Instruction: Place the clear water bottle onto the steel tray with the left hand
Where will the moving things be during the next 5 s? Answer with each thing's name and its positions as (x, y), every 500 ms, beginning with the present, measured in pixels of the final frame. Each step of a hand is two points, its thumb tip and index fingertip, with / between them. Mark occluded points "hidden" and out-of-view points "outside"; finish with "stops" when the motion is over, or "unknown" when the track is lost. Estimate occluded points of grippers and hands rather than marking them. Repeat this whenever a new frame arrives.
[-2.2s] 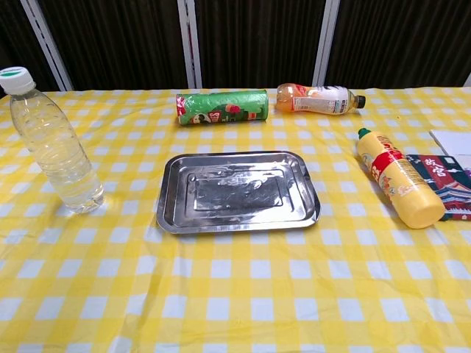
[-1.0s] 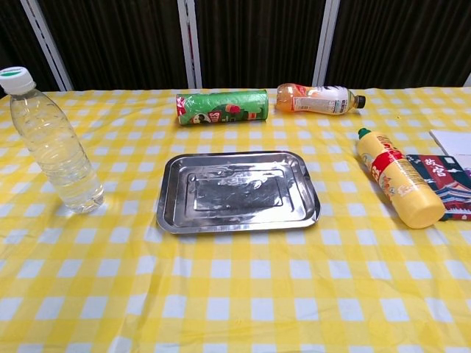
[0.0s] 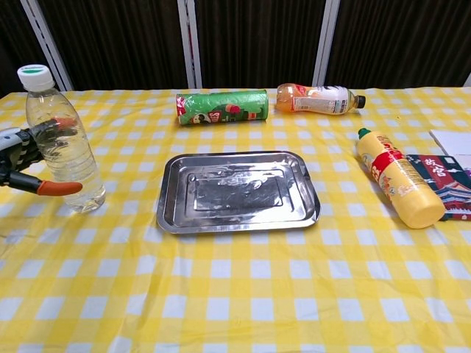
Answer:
clear water bottle: (64, 143) (73, 120) (56, 70) hidden hidden hidden (55, 33) hidden hidden (83, 41) (118, 13)
left hand: (82, 187)/(77, 122) (97, 157)/(97, 124) (71, 86)/(85, 59) outside outside outside (70, 29)/(79, 4) outside outside (90, 82)/(93, 56) outside

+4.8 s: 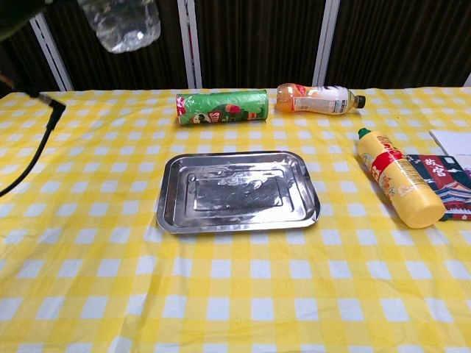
clear water bottle: (118, 13) hidden (18, 38) hidden (35, 11) (22, 53) (155, 75) (235, 112) (245, 131) (241, 137) (232, 136)
left hand: outside outside (32, 40)/(31, 12) outside outside (42, 68)/(40, 43) (178, 99)/(177, 79) (250, 147)/(249, 120) (260, 167)/(258, 139) (255, 180)/(252, 141) (220, 176)/(217, 121)

